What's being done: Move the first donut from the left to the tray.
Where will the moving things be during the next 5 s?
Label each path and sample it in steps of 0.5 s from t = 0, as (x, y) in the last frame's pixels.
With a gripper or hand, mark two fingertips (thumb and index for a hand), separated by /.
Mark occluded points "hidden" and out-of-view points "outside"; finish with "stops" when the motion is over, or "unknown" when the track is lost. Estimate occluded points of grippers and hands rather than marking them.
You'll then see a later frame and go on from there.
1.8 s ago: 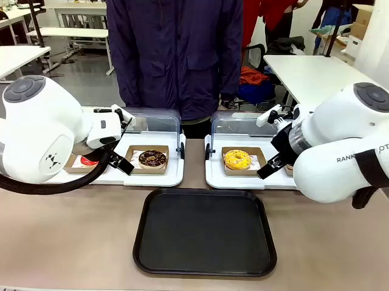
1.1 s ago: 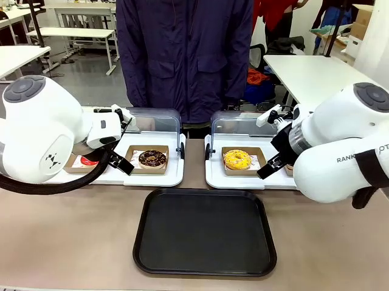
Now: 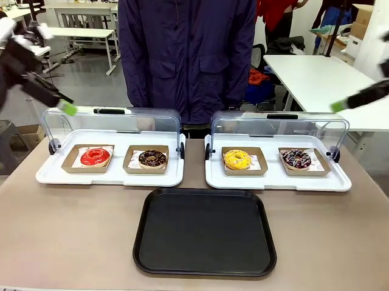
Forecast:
robot's left gripper: (83, 115)/(78, 106) (48, 121)/(55, 108) (45, 123)/(52, 110) (17, 121)/(25, 110) stops
robot's right gripper: (342, 102)/(323, 109) (384, 109)/(374, 117) (381, 110)/(370, 119) outside outside stops

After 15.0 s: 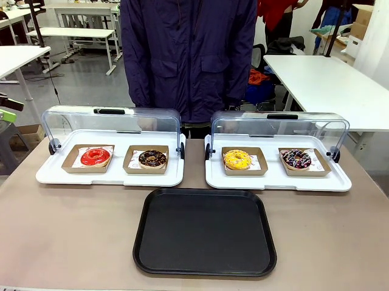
hand on the left: (154, 129)/(150, 135) (155, 129)/(150, 135) (155, 129)/(151, 135) (155, 129)/(151, 135) (155, 129)/(150, 135) (154, 129)/(150, 135) (154, 129)/(150, 135) (154, 129)/(150, 135) (138, 116)/(135, 124) (118, 100)/(116, 111) (99, 91)/(97, 105)

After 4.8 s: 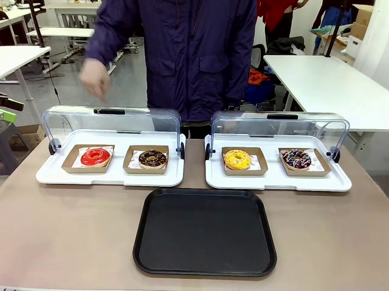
hand on the left: (106, 90)/(105, 103) (88, 92)/(85, 107) (74, 94)/(70, 111) (76, 93)/(71, 111) stops
hand on the right: (225, 129)/(229, 135) (222, 128)/(225, 134) (217, 127)/(220, 134) (206, 126)/(209, 133) (208, 126)/(211, 133) (221, 127)/(224, 134) (225, 129)/(229, 135) (227, 129)/(231, 135) (225, 129)/(228, 135) stops
robot's left gripper: (15, 120)/(23, 108) (15, 120)/(23, 108) (15, 120)/(23, 108) (15, 120)/(23, 108) (19, 121)/(26, 109) (41, 136)/(51, 118) (55, 154)/(65, 135) (65, 167)/(72, 147) (68, 175)/(75, 155) (70, 175)/(76, 159) (71, 173)/(75, 164)

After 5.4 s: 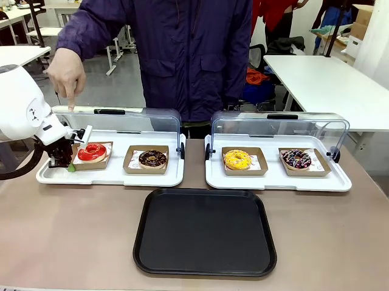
red donut in cardboard box: (89, 155) (89, 155) (91, 147) (94, 137) (123, 154) (158, 183) (194, 211) (207, 218) (213, 217) stops
hand on the left: (78, 95)/(71, 110) (138, 115)/(134, 123) (153, 123)/(149, 129) (156, 127)/(152, 133) (157, 127)/(153, 133) (154, 128)/(150, 133) (151, 128)/(147, 134) (153, 129)/(149, 134) stops
robot's left gripper: (72, 170)/(72, 169) (72, 169)/(72, 169) (73, 164)/(73, 163) (74, 152)/(74, 152) (103, 166)/(103, 166) (141, 194)/(141, 193) (167, 233)/(167, 233) (183, 237)/(183, 237) (187, 238)/(187, 238) (187, 241)/(187, 240) (186, 253)/(191, 232)

